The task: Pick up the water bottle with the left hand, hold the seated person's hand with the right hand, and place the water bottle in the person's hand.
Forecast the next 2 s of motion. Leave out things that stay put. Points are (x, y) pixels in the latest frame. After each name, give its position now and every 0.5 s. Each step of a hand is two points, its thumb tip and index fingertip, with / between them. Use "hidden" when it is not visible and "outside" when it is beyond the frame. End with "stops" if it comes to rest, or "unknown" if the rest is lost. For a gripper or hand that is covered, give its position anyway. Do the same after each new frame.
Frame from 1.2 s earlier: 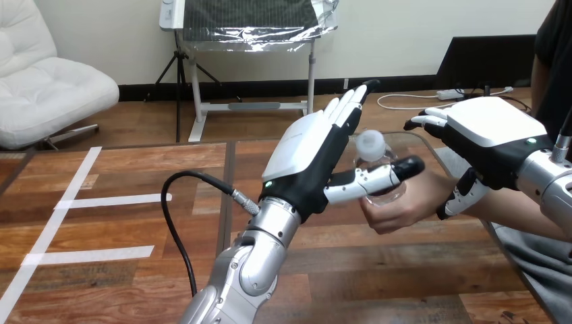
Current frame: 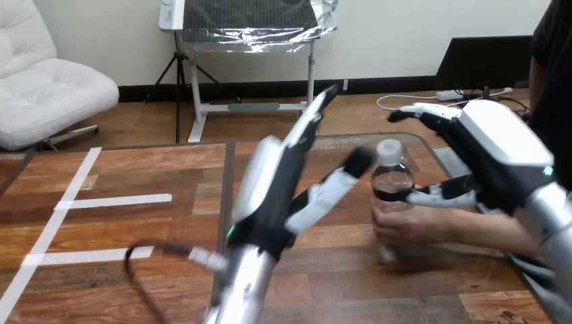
left robot hand: (367, 152)/(336, 87) (317, 171)/(303, 116) (287, 190)/(284, 136) (275, 197)/(273, 143) (266, 203)/(265, 149)
right robot hand: (393, 195)/(389, 118) (365, 188)/(360, 124) (357, 192)/(353, 136) (354, 191)/(349, 140) (351, 191)/(346, 142)

